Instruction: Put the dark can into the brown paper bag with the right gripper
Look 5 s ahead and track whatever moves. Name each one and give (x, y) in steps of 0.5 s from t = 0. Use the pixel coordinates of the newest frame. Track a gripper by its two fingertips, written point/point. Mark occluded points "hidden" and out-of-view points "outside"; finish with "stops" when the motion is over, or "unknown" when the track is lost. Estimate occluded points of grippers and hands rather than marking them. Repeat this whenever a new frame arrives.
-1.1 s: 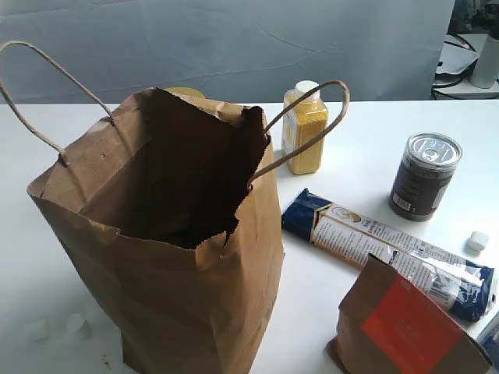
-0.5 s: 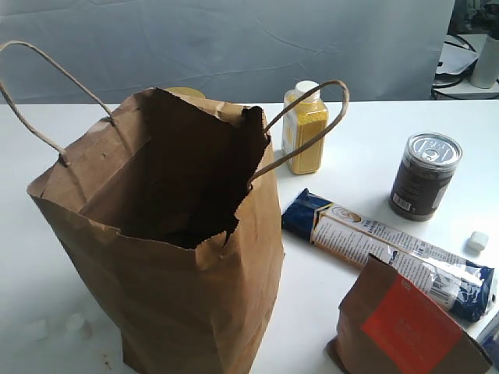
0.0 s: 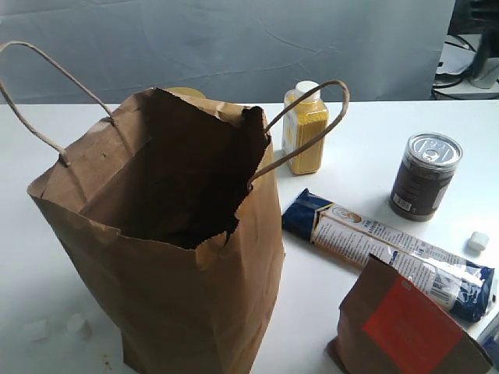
dark can with silver pull-tab lid: (425, 176) (425, 176) (425, 175) (431, 153) (449, 58) (337, 25) (226, 100) (197, 179) (201, 226) (203, 248) (203, 248)
robot's right gripper: (475, 75)/outside (419, 139)/(492, 140) (396, 160)/(459, 159) (403, 144)/(456, 143) (441, 26)/outside outside (169, 105)/(238, 77) (164, 156)/(226, 127) (152, 113)/(214, 97) outside (420, 55)/(420, 55)

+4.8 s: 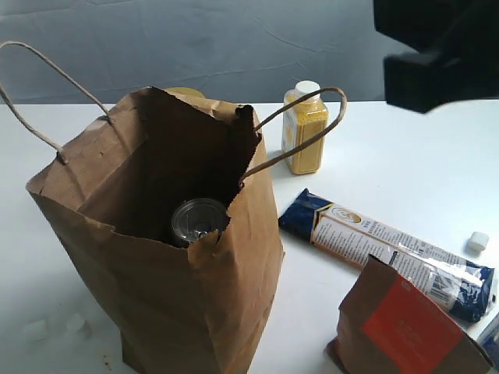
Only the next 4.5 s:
robot's right gripper: (378, 7)/(378, 7) outside outside outside outside outside stops

